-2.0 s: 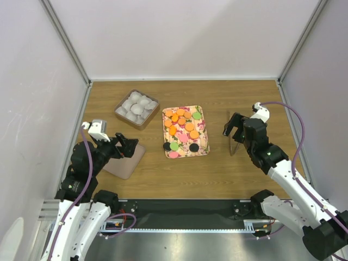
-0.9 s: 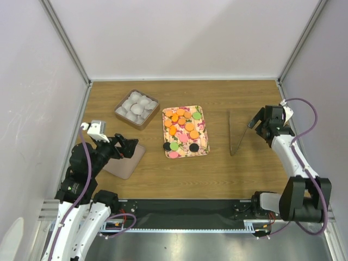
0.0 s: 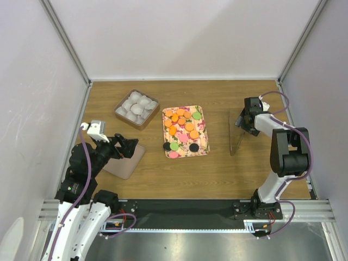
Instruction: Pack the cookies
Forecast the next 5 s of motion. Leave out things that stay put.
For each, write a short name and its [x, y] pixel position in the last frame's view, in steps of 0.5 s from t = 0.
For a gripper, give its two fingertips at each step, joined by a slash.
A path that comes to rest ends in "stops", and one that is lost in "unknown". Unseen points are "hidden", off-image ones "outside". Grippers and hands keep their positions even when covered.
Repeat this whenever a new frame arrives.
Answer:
metal tongs: [237, 132] [237, 130] [238, 128] [231, 123] [215, 116] [189, 115] [177, 109] [167, 108] [159, 108] [154, 108] [154, 110]
robot's left gripper: [120, 137]/[137, 138] [120, 137]/[137, 138] [120, 137]/[137, 138] [121, 137]/[138, 138] [132, 133]/[146, 133] [141, 129]/[151, 129] [150, 126]/[156, 128] [155, 125]/[158, 129] [157, 122]/[160, 126] stops
robot's right gripper: [241, 126]/[252, 132] [244, 130]/[247, 132] [246, 131]/[246, 131] [247, 122]/[247, 122] [227, 114]/[227, 114] [194, 113]/[194, 113] [178, 107]/[178, 107] [169, 106]/[169, 106] [157, 108]/[157, 108] [152, 106]/[152, 106] [153, 107]/[153, 107]

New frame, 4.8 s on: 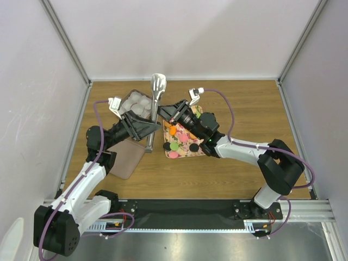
metal tongs: [154, 110] [154, 111] [155, 112] [158, 114] [159, 114] [157, 117] [155, 123] [155, 130] [158, 136] [160, 139] [162, 141]
robot's left gripper: [160, 123]/[160, 125] [160, 123]/[160, 125] [159, 125]/[160, 127] [159, 126]/[160, 127] [159, 126]/[160, 128] [156, 129]/[159, 131] [152, 134]/[158, 135] [149, 137]/[157, 137] [151, 144]/[159, 145] [154, 146]/[161, 149] [155, 146]/[163, 148]
robot's right gripper: [153, 107]/[153, 107] [153, 107]/[153, 107] [153, 108]/[153, 108] [160, 107]/[161, 108] [181, 112]/[183, 114] [202, 117]/[207, 118] [215, 129]/[222, 130] [213, 142]/[221, 142] [214, 146]/[222, 147] stops

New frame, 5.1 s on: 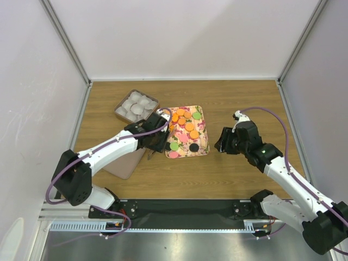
metal tongs: [163, 141] [163, 141] [163, 141] [164, 140] [163, 135] [150, 114] [140, 104] [136, 102] [135, 104] stops
orange fish-shaped cookie: [172, 130] [173, 129] [174, 128] [174, 127] [174, 119] [157, 99] hidden hidden hidden hidden hidden
robot's left gripper: [155, 146]/[162, 149] [156, 148]/[163, 151] [158, 147]/[163, 150] [159, 147]/[163, 149] [158, 142]/[163, 144] [146, 119]/[152, 119] [138, 109]/[143, 108] [133, 110]/[138, 109] [132, 110]/[137, 109] [133, 112]/[137, 111] [133, 113]/[138, 113]

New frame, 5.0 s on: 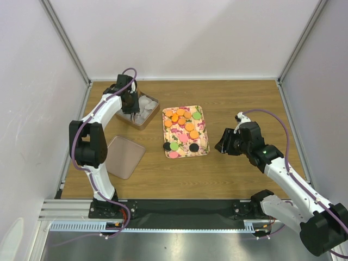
metal tongs: [135, 106] [134, 106] [133, 104] [133, 105] [134, 105] [134, 105] [133, 104] [132, 98] [149, 116] [168, 141] [172, 149]
robot's left gripper: [133, 113]/[138, 112] [133, 115]/[138, 114] [130, 111]/[135, 110] [131, 112]/[135, 111] [132, 112]/[136, 111] [131, 112]/[137, 111] [130, 112]/[137, 111] [128, 106]/[136, 105] [149, 118]/[157, 119] [162, 145]/[170, 149] [164, 153]/[172, 157]

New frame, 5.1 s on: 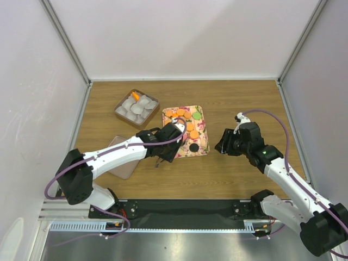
metal tongs: [172, 150] [172, 151] [173, 149] [167, 137] [145, 107] [140, 107] [141, 110] [141, 110] [141, 110] [142, 110] [148, 113]
pink round cookie: [183, 138] [183, 138] [184, 136] [178, 121] [150, 91] hidden hidden hidden hidden hidden hidden
robot's left gripper: [164, 153]/[172, 157] [165, 154]/[172, 158] [166, 153]/[172, 156] [161, 140]/[167, 142] [140, 114]/[146, 114] [137, 114]/[142, 115] [137, 114]/[143, 115] [137, 114]/[143, 114] [136, 114]/[143, 114] [136, 114]/[143, 114] [142, 116]/[150, 117]

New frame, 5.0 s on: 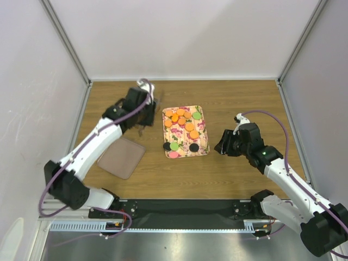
metal tongs: [149, 113] [178, 145] [183, 147] [183, 148] [184, 148] [184, 146] [183, 141] [150, 119] [144, 114] stops
orange round cookie: [194, 134] [194, 134] hidden hidden hidden hidden [196, 125] [158, 101] [149, 100] stops
robot's left gripper: [145, 119]/[153, 120] [171, 151]/[178, 155] [177, 150]/[185, 155] [176, 151]/[184, 156] [177, 151]/[185, 156] [178, 150]/[184, 154] [176, 144]/[182, 148] [147, 124]/[154, 125] [138, 120]/[145, 120] [141, 118]/[147, 119] [141, 118]/[148, 118]

